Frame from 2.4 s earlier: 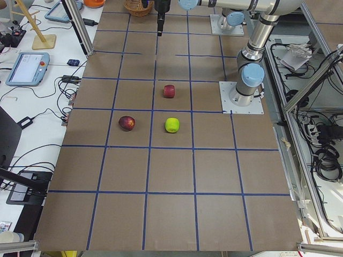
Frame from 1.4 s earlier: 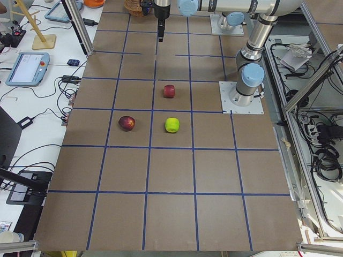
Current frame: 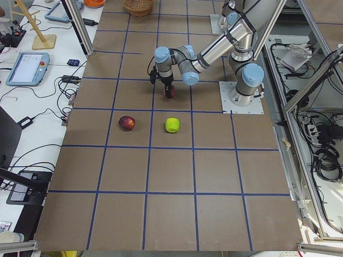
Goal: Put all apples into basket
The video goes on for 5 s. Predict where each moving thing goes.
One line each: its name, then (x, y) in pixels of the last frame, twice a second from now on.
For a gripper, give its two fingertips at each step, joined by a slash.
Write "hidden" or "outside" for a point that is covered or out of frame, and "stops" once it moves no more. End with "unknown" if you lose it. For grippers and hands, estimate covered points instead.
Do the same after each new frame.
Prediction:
dark red apple: (169, 92) (162, 80) (156, 68) (153, 60) (155, 55) (158, 51) hidden hidden hidden hidden (158, 51)
robot's left gripper: (170, 97)/(170, 87) (168, 97)/(168, 88) (157, 80)/(156, 72) (156, 57)/(153, 49) (160, 55)/(157, 48) (155, 52)/(151, 42) (155, 64)/(155, 53) (161, 96)/(164, 83) (169, 120)/(172, 106) (173, 128)/(176, 115) (171, 133)/(174, 120)
robot's right gripper: outside outside outside outside outside outside outside (163, 13)/(163, 6) (162, 34)/(160, 27) (160, 47)/(157, 40) (160, 52)/(157, 45)

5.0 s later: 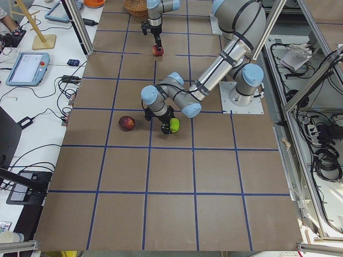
green apple: (172, 125) (172, 123) (169, 106) (164, 81) (160, 58) (160, 47) (158, 48) (156, 49) hidden hidden hidden
robot's left gripper: (171, 133)/(174, 120) (170, 130)/(173, 119) (165, 117)/(166, 106) (159, 88)/(159, 79) (160, 63)/(158, 55) (160, 52)/(159, 45) (159, 53)/(158, 46) (152, 53)/(149, 43) (142, 68)/(140, 56) (130, 100)/(136, 88) (122, 123)/(133, 113)
robot's right gripper: (160, 52)/(157, 45) (161, 53)/(158, 46) (161, 55)/(159, 47) (159, 53)/(157, 47) (148, 26)/(149, 21) outside outside outside outside (142, 1)/outside (151, 24)/(147, 17)

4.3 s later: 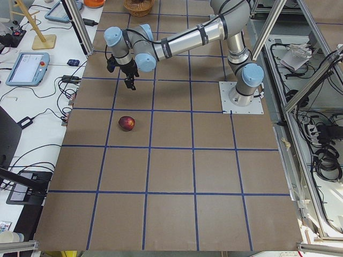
green apple: hidden hidden hidden (155, 50) (155, 50) (154, 45) (150, 29) hidden hidden hidden hidden
red-yellow apple: (127, 123) (127, 123) (128, 123) (128, 123) (130, 121) (138, 100) (148, 75) (153, 62) (155, 57) (158, 51) (159, 49)
robot's left gripper: (136, 88)/(138, 76) (124, 116)/(133, 105) (123, 127)/(133, 116) (125, 129)/(135, 118) (128, 126)/(136, 116) (140, 103)/(143, 93) (152, 78)/(152, 68) (156, 58)/(155, 50) (160, 53)/(158, 43) (160, 48)/(158, 37) (166, 42)/(166, 31)
robot's right gripper: outside (146, 15)/(144, 8) (157, 37)/(153, 29) (159, 48)/(156, 41) (158, 52)/(154, 45) (156, 55)/(153, 48) (150, 38)/(149, 33) (145, 5)/outside outside stops

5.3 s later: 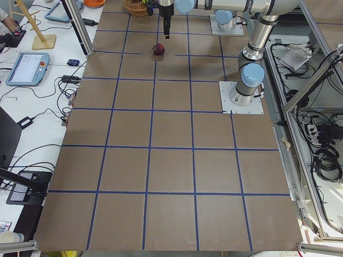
red-yellow apple: (159, 49) (159, 49) (159, 49) (159, 49) (159, 49) (159, 49) (159, 49) (155, 44) hidden hidden (140, 4)
robot's left gripper: (168, 39)/(169, 28) (171, 39)/(172, 28) (169, 44)/(169, 33) (167, 49)/(165, 38) (165, 51)/(163, 39) (161, 51)/(160, 40) (162, 44)/(160, 33) (160, 43)/(158, 32) (158, 42)/(157, 31) (158, 40)/(157, 29) (161, 35)/(161, 24)
robot's right gripper: outside (141, 4)/outside (149, 24)/(149, 18) (155, 40)/(154, 34) (157, 49)/(157, 43) (159, 53)/(159, 48) (158, 55)/(158, 50) (149, 37)/(150, 32) (141, 7)/(142, 2) (140, 4)/outside (140, 8)/(141, 2)

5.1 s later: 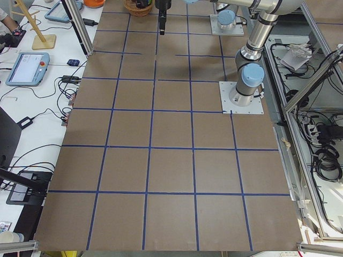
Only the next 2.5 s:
robot's left gripper: (162, 35)/(162, 25) (164, 37)/(164, 27) (164, 38)/(165, 27) (164, 39)/(164, 28) (163, 42)/(164, 32) (163, 43)/(165, 33)
robot's right gripper: (140, 8)/(141, 2) (141, 3)/outside outside outside outside outside

